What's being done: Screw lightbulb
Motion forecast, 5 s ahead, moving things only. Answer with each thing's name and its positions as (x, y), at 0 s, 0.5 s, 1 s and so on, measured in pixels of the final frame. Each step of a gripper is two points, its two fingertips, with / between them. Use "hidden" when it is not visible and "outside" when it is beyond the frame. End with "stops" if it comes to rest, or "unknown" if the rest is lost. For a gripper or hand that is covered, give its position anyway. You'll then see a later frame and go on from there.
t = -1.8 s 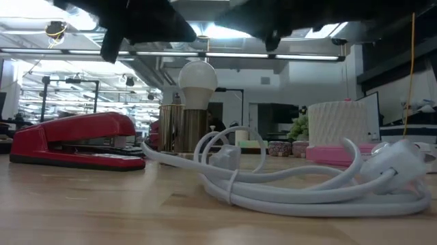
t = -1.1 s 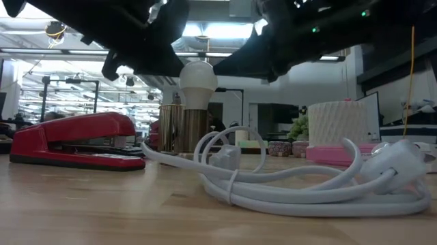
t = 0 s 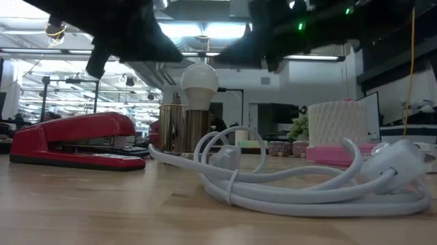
brass lamp base: (197, 137) (199, 137) (200, 137) (201, 137) (204, 137) (205, 137) (205, 137) (203, 137) (201, 137) stops
robot's left gripper: (182, 58)/(182, 58) (186, 67)/(186, 67) (191, 82)/(191, 82) (192, 78)/(192, 78) (183, 66)/(183, 66) (187, 73)/(187, 73) (191, 85)/(191, 85) (191, 80)/(191, 80) (177, 58)/(177, 58) (183, 73)/(183, 73) (185, 79)/(185, 79)
robot's right gripper: (216, 61)/(216, 61) (220, 54)/(220, 54) (214, 84)/(214, 84) (222, 88)/(222, 88) (220, 79)/(220, 79) (221, 68)/(221, 68) (220, 86)/(220, 86) (223, 87)/(223, 87) (224, 75)/(224, 76) (223, 73)/(223, 73) (220, 82)/(220, 82)

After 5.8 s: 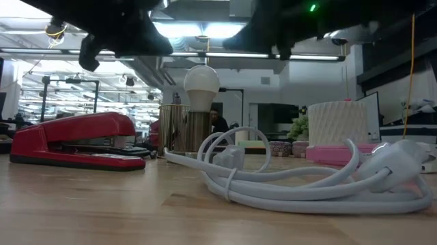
robot's left gripper: (172, 49)/(172, 49) (184, 79)/(184, 79) (184, 80)/(184, 80) (179, 54)/(179, 54) (179, 61)/(179, 61) (189, 79)/(189, 79) (190, 65)/(190, 65) (179, 45)/(179, 45) (193, 82)/(193, 82) (190, 79)/(190, 79) (194, 63)/(194, 63)
robot's right gripper: (225, 47)/(225, 48) (221, 74)/(222, 74) (220, 88)/(220, 88) (221, 71)/(221, 71) (220, 55)/(221, 55) (217, 81)/(218, 81) (221, 85)/(221, 85) (220, 35)/(220, 35) (215, 75)/(216, 75) (218, 85)/(218, 85) (223, 82)/(223, 82)

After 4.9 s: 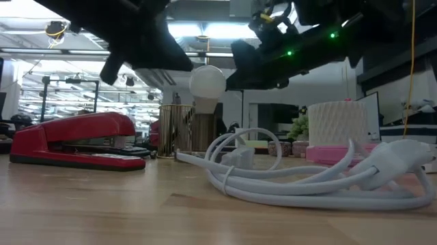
white light bulb: (207, 87) (210, 122) (212, 143) stops
robot's left gripper: (193, 68)/(193, 68) (193, 63)/(193, 63) (191, 58)/(191, 58) outside outside (156, 53)/(156, 53) (139, 87)/(139, 87) (115, 136)/(115, 136) (104, 148)/(104, 148) (118, 96)/(118, 96) (119, 70)/(119, 70)
robot's right gripper: (223, 84)/(224, 84) (219, 82)/(220, 82) (215, 37)/(215, 37) outside outside (337, 26)/(337, 26) (343, 66)/(343, 67) (345, 81)/(344, 82) (348, 98)/(348, 98) (353, 83)/(353, 84) (357, 52)/(356, 52)

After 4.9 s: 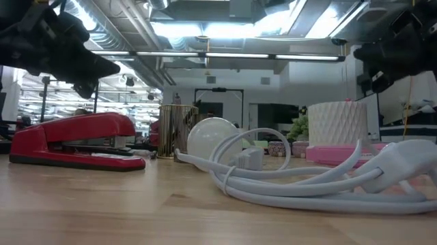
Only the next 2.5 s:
robot's left gripper: (120, 72)/(120, 72) (112, 73)/(112, 73) (111, 51)/(111, 51) stops
robot's right gripper: (355, 58)/(355, 58) (359, 45)/(359, 46) stops

